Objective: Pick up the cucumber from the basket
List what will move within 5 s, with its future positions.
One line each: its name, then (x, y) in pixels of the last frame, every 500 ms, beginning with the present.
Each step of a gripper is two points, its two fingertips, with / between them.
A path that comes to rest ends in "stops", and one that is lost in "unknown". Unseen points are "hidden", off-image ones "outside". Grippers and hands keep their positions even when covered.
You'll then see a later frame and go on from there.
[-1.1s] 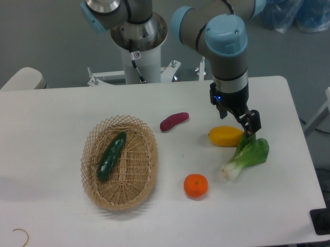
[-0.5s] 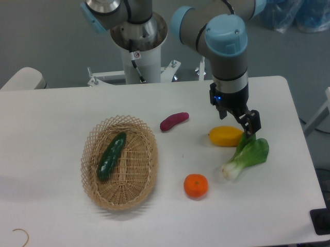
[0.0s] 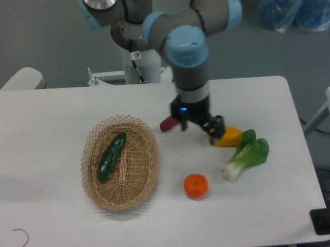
dark green cucumber: (111, 156) (111, 156) (111, 156) (111, 156) (111, 156) (111, 156) (113, 157) (123, 160) (134, 162) (194, 148) (257, 122)
gripper: (214, 142)/(187, 130) (161, 137)/(134, 129) (135, 144)/(109, 134) (129, 152)/(107, 138) (130, 155)/(108, 143) (126, 156)/(104, 144) (125, 158)/(106, 148) (121, 157)/(116, 154) (133, 160)/(128, 157) (218, 152)/(211, 149) (271, 121)/(264, 117)

